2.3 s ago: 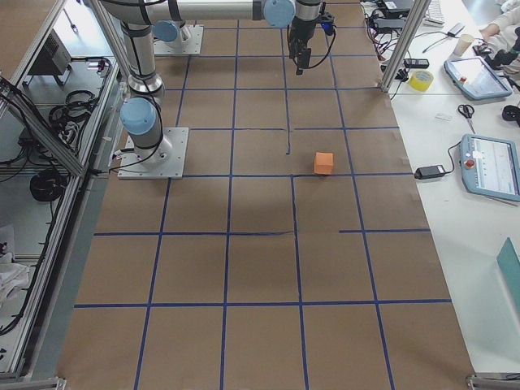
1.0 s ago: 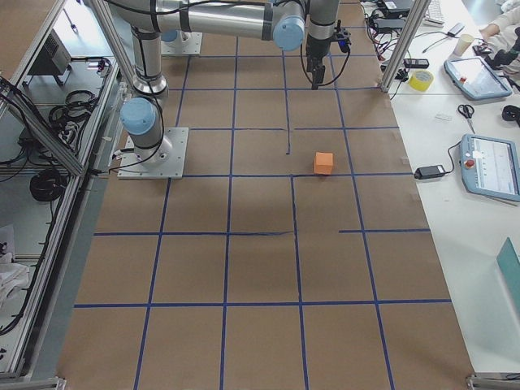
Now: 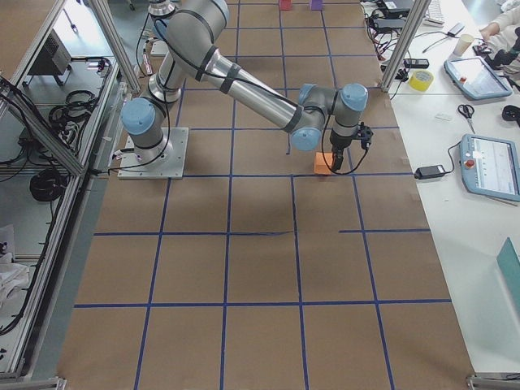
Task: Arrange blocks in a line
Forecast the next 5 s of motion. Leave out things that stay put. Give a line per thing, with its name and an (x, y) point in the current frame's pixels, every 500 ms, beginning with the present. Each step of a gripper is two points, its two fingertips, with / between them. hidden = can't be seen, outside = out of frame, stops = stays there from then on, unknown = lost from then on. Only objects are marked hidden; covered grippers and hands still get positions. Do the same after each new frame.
orange block: (323, 163) (323, 163) (323, 163) (324, 153) (325, 133) (317, 106) (308, 78) stops
robot's right gripper: (334, 152)/(334, 170) (334, 152)/(333, 171) (331, 153)/(330, 171) (325, 159)/(325, 173) (327, 142)/(329, 152) (318, 93)/(321, 102) (308, 75)/(310, 84) (307, 73)/(309, 82) (306, 77)/(308, 85) (306, 77)/(308, 86) (307, 72)/(308, 86)

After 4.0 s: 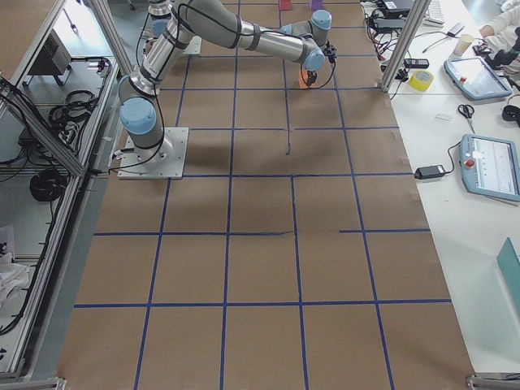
orange block: (306, 79) (306, 79) (306, 79) (306, 79) (306, 79) (306, 79) (306, 79) (306, 79) (306, 79) (306, 79) (307, 62)
robot's left gripper: outside outside outside outside outside/(301, 10) (309, 35)/(313, 46) (310, 54)/(313, 66) (309, 62)/(314, 75) (308, 68)/(313, 80) (306, 71)/(310, 84) (307, 74)/(310, 81)
robot's right gripper: (306, 77)/(308, 85) (306, 77)/(308, 86) (307, 72)/(308, 86) (313, 65)/(313, 79) (310, 61)/(312, 77) (283, 45)/(287, 61) (271, 43)/(275, 59) (275, 50)/(279, 65) stops

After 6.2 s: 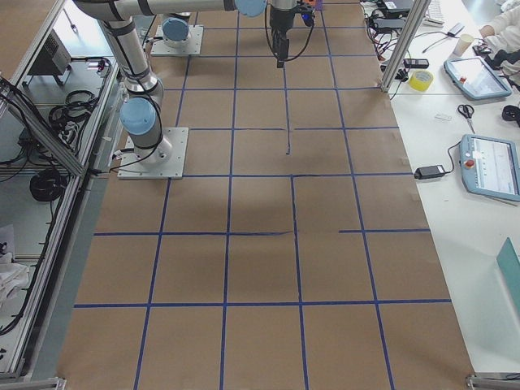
robot's left gripper: outside/(312, 3) outside outside outside outside/(302, 2) outside/(301, 5) stops

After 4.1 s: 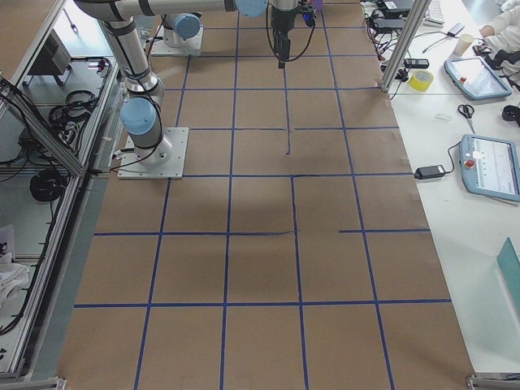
robot's left gripper: (302, 1)/(303, 6) (302, 0)/(303, 6) outside/(304, 4) outside outside outside outside outside outside outside outside

